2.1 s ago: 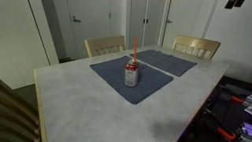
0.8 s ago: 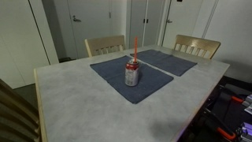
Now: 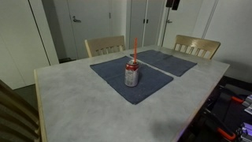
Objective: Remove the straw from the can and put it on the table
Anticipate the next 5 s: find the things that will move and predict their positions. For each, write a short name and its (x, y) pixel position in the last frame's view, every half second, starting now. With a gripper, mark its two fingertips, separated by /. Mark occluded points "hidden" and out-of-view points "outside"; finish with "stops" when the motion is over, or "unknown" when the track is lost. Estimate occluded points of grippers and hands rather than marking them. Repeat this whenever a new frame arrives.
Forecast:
gripper: (174, 9)/(169, 6) (160, 29)/(152, 27) (145, 38)/(136, 37) (137, 47)/(128, 47) (142, 46)/(133, 47) (144, 46)/(135, 48) (142, 49)/(138, 50) (142, 51)/(137, 53) (140, 49)/(132, 52) (138, 48)/(131, 51) (137, 44)/(132, 46)

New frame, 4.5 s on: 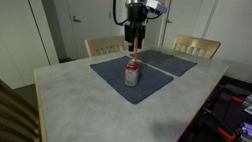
orange straw: (135, 60) (137, 60) (138, 60) (138, 58) (139, 54) (138, 46) (138, 38) (138, 31) (143, 27) (154, 29) (161, 36)
red and silver soda can: (132, 74) (133, 74) (135, 74) stops
gripper: (138, 48)/(132, 51) (137, 44)/(132, 46) (136, 44)/(135, 45) (137, 44)/(136, 44) (137, 37)/(136, 37) (136, 27)/(135, 27) (137, 18)/(136, 18) (138, 8)/(137, 8) (139, 3)/(138, 3) (153, 6)/(152, 7) (160, 17)/(159, 17)

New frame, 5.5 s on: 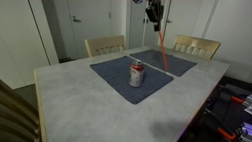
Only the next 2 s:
orange straw: (162, 48) (155, 49) (149, 54) (148, 59) (143, 68)
gripper: (158, 30)/(157, 31) (150, 33)/(150, 33) (144, 38)/(143, 38) (141, 45)/(141, 45) (138, 42)/(134, 44)

